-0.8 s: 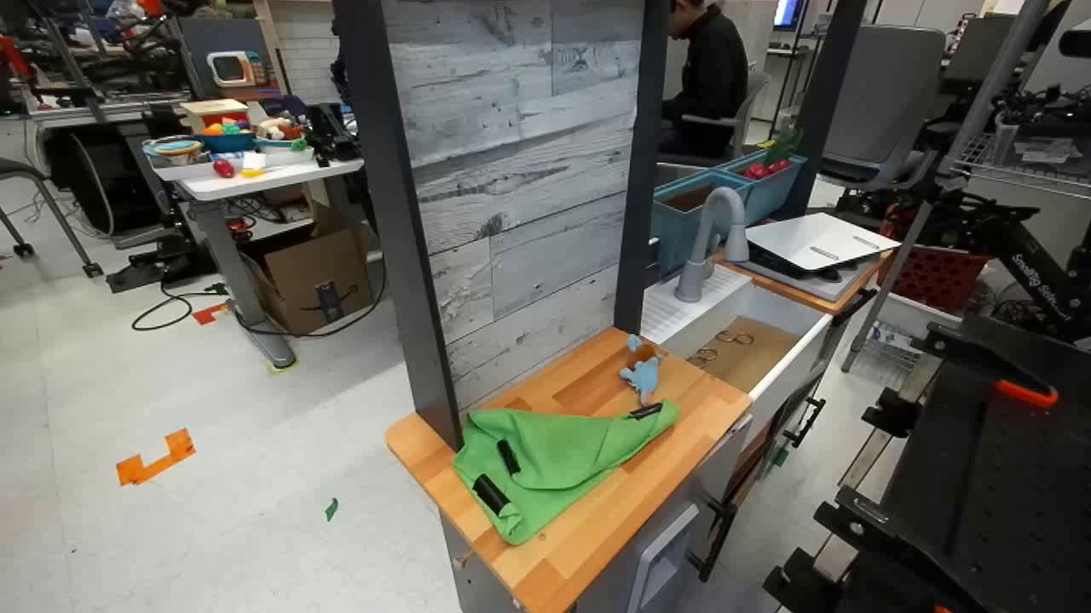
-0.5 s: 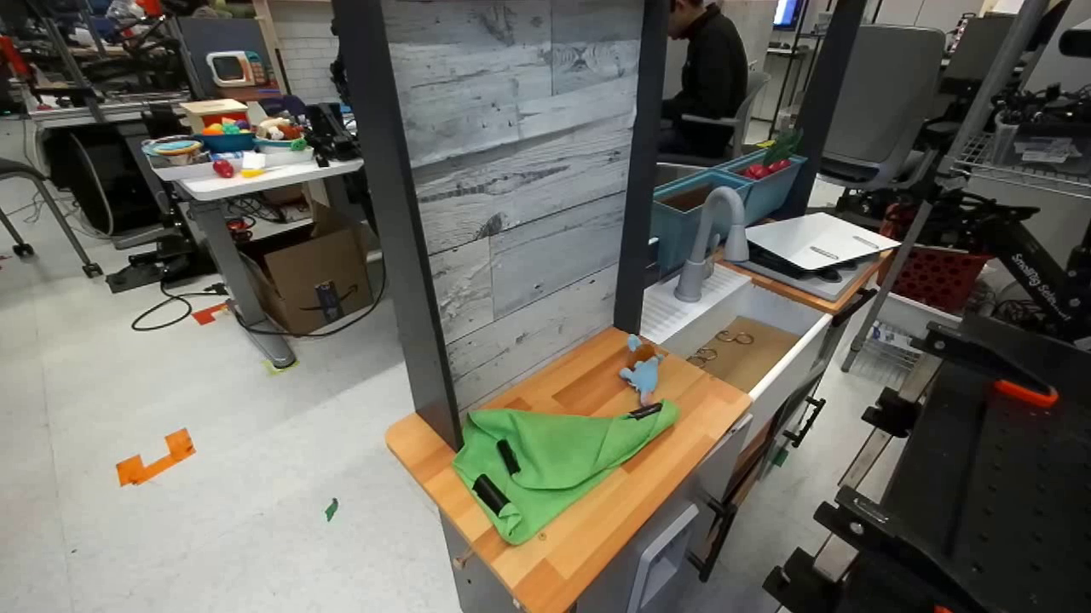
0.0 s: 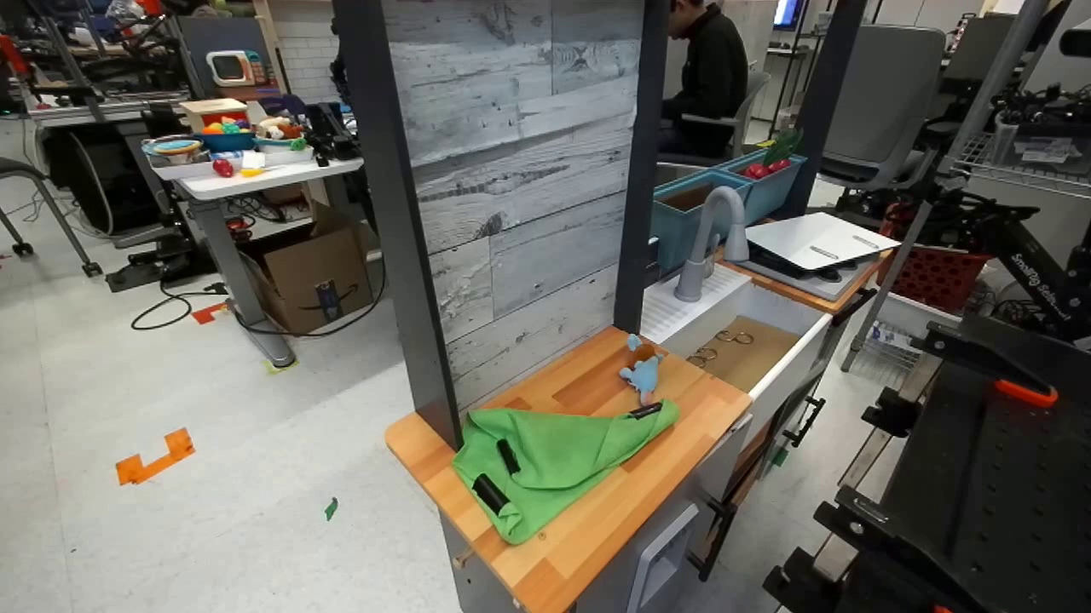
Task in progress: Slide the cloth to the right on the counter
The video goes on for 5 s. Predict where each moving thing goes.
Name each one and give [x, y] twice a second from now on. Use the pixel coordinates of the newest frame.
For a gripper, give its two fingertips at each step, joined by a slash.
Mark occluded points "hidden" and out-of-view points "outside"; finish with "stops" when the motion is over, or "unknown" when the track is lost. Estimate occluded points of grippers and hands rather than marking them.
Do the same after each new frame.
green cloth: [556, 465] [556, 465] [556, 465] [556, 465] [556, 465] [556, 465] [556, 465] [565, 465] [594, 462] [645, 441] [661, 428]
gripper: outside [781, 143]/[764, 150] [770, 152]/[751, 161] [747, 234]/[731, 262] [669, 369]/[636, 413] [608, 423]/[561, 466] [587, 432]/[542, 475] [603, 439]/[565, 486] [631, 435]/[602, 484] [682, 418]/[660, 464] [703, 379]/[681, 420]

